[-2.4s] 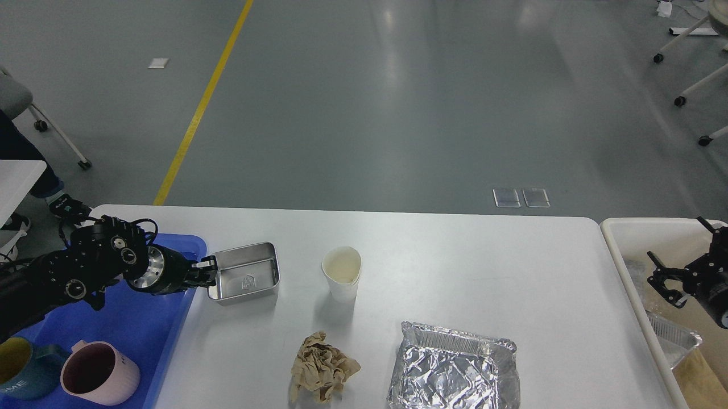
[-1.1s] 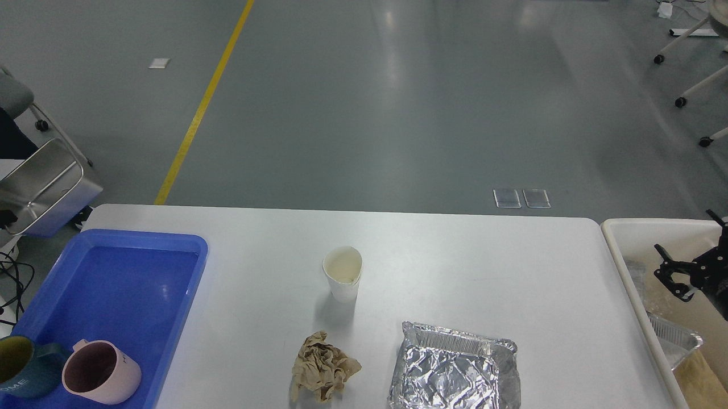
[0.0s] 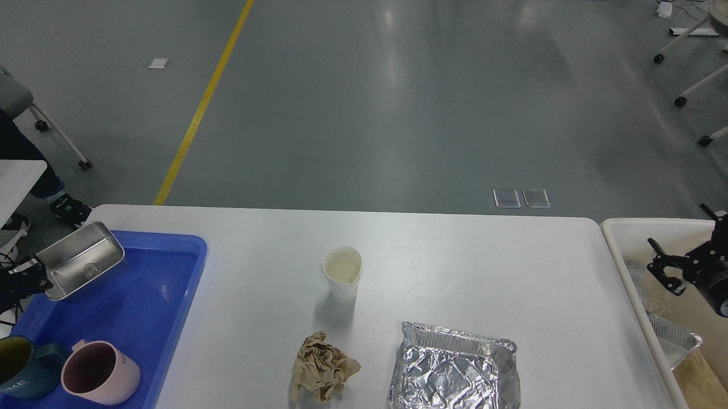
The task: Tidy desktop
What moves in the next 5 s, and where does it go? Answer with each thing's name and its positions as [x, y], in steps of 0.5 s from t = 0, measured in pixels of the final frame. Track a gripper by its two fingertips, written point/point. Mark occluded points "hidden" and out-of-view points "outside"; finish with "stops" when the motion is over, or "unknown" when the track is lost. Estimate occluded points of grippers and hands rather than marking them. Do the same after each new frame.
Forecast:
rectangular steel container: [81, 261] [113, 265] [118, 270] stops
robot's left gripper: [39, 283]/[39, 283] [80, 287]/[80, 287] [84, 283]/[68, 297] [23, 238]/outside outside [19, 18]/[75, 70] [148, 70]/[199, 102] [200, 86]/[252, 103] [178, 105]/[231, 117] [176, 114]/[228, 126] [161, 122]/[213, 134]
robot's right gripper: [699, 202]/[652, 234] [698, 203]/[651, 235] [699, 204]/[652, 235] [704, 198]/[656, 230] [723, 191]/[674, 224] [717, 180]/[668, 214] [638, 129]/[589, 160] [608, 133]/[560, 162] [619, 149]/[569, 175] [652, 163]/[603, 191] outside

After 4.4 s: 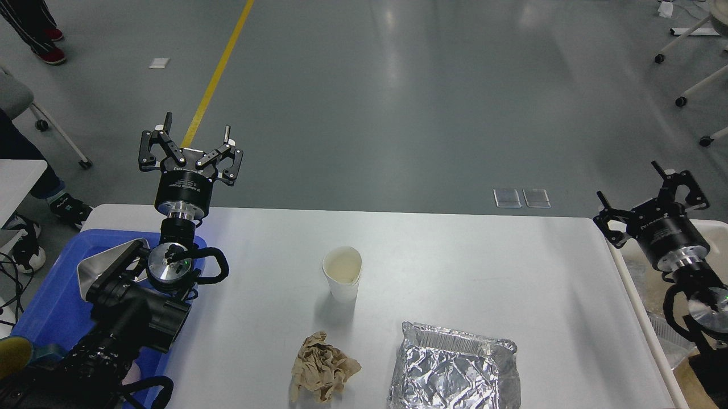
robot's left gripper: [177, 113]/[229, 126] [161, 121]/[214, 133] [155, 134]/[207, 146] [156, 135]/[208, 148] [146, 131]/[199, 145] [157, 138]/[208, 154] [148, 140]/[198, 159] [140, 143]/[190, 163] [139, 143]/[188, 164] [128, 136]/[178, 159] [129, 136]/[178, 160]
robot's right gripper: [650, 159]/[600, 186] outside outside outside outside [658, 211]/[702, 228] [582, 281]/[620, 294] [576, 335]/[618, 338] [560, 349]/[603, 351] [530, 363]/[570, 367] [517, 374]/[557, 381]

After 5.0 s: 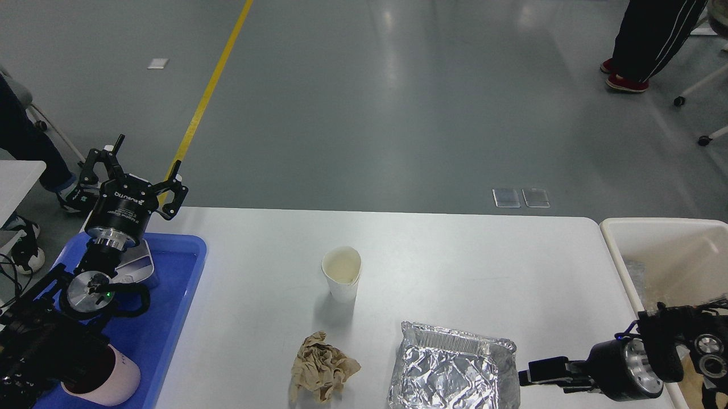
aluminium foil tray: [455, 370] [455, 370] [455, 370] [455, 370] [455, 370] [455, 370] [454, 370] [452, 366] [445, 333] [425, 313] [428, 318]
robot's left gripper: [129, 136]/[179, 160] [163, 124]/[213, 145] [173, 115]/[223, 136] [166, 119]/[215, 140] [163, 120]/[213, 142] [159, 126]/[209, 147] [158, 128]/[207, 149] [157, 128]/[206, 149] [152, 126]/[201, 149] [143, 123]/[194, 144] [112, 99]/[165, 125]
robot's right gripper: [516, 374]/[556, 381] [503, 367]/[541, 375] [486, 371]/[524, 380] [484, 370]/[522, 380] [490, 372]/[528, 384] [488, 373]/[521, 383] [499, 379]/[499, 379] [504, 379]/[504, 379] [498, 334]/[498, 334] [475, 314]/[475, 314] [479, 317]/[479, 317]

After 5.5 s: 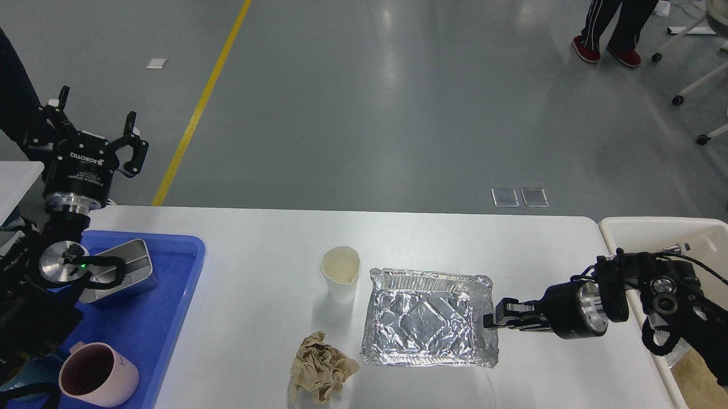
aluminium foil tray: [431, 318] [422, 296] [411, 281] [410, 276] [412, 275] [418, 272] [433, 269] [455, 285] stops
robot's left gripper: [71, 82]/[129, 109] outside outside outside [186, 89]/[144, 112] [244, 189]/[203, 204] [295, 236]/[254, 248] [302, 253]/[261, 264] [320, 255]/[280, 267] [331, 252]/[292, 266] [330, 245]/[292, 261]
robot's right gripper: [481, 317]/[481, 317] [473, 290]/[473, 290] [464, 282]/[464, 282] [462, 276]/[462, 276] [464, 277]/[464, 277] [467, 275]/[467, 275] [483, 271]/[483, 271] [506, 287]/[506, 287] stops

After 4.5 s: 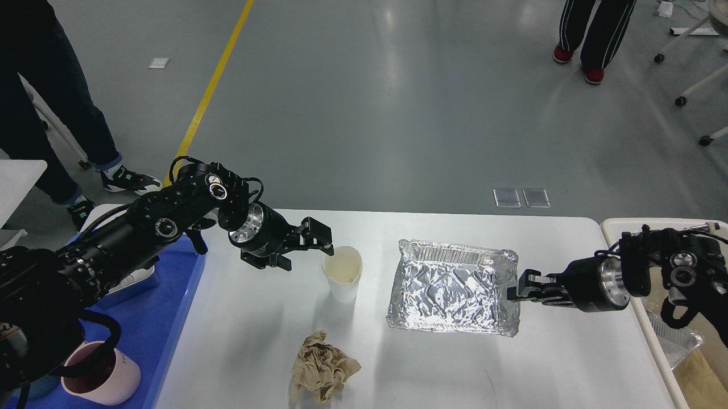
aluminium foil tray: [455, 289] [457, 289] [458, 290] [459, 291] [460, 295] [459, 296] [452, 295] [440, 299] [423, 311] [403, 303] [409, 295]
white paper cup: [342, 274] [342, 274] [342, 274] [342, 274] [340, 274] [331, 272] [265, 210] [231, 122] [305, 104] [388, 180] [424, 231]
robot's left gripper: [330, 251]/[292, 265] [330, 245]/[292, 261] [329, 249]/[292, 263] [331, 261]/[302, 271] [327, 272]/[320, 273] [311, 275]/[311, 275] [250, 207]/[250, 207] [192, 110]/[192, 110] [290, 113]/[290, 113] [374, 176]/[374, 176] [406, 233]/[405, 233]
robot's right gripper: [505, 290]/[505, 290] [506, 291]/[506, 291] [507, 293]/[507, 293] [508, 294]/[508, 294] [509, 299]/[509, 299] [509, 300]/[509, 300] [502, 298]/[502, 298] [492, 297]/[492, 297] [472, 310]/[472, 310] [456, 301]/[456, 301] [461, 300]/[461, 300]

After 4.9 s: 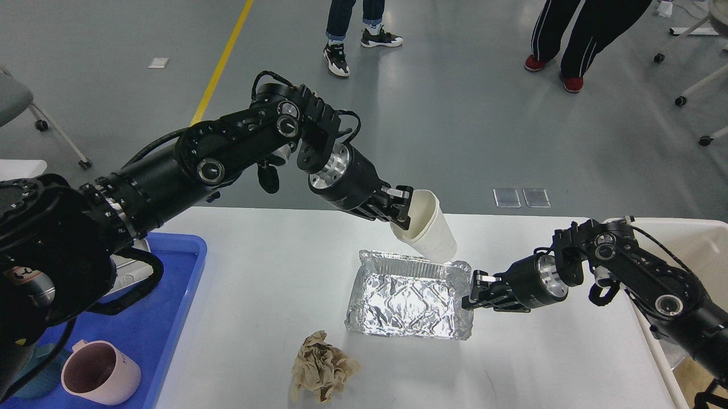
aluminium foil tray: [411, 295] [403, 295] [395, 295] [398, 295] [401, 296] [404, 297] [404, 297] [408, 294] [412, 295] [423, 287] [424, 284]
white paper cup: [424, 226] [423, 250] [421, 275] [421, 273] [418, 275] [416, 277] [415, 299] [429, 300] [428, 300] [435, 292] [439, 290]
robot's left gripper: [408, 223]/[407, 223] [401, 261]/[399, 261] [413, 270]/[393, 269] [420, 259]/[375, 256] [415, 264]/[370, 261] [419, 263]/[374, 260] [422, 261]/[377, 259] [417, 233]/[373, 236] [344, 118]/[308, 144] [280, 14]/[279, 72] [206, 2]/[250, 48]
robot's right gripper: [460, 301]/[460, 301] [454, 295]/[454, 295] [444, 296]/[444, 296] [451, 295]/[451, 295] [453, 296]/[453, 296] [454, 296]/[454, 296] [455, 297]/[455, 297] [459, 295]/[459, 295] [461, 294]/[461, 294] [475, 289]/[475, 289] [478, 288]/[478, 288]

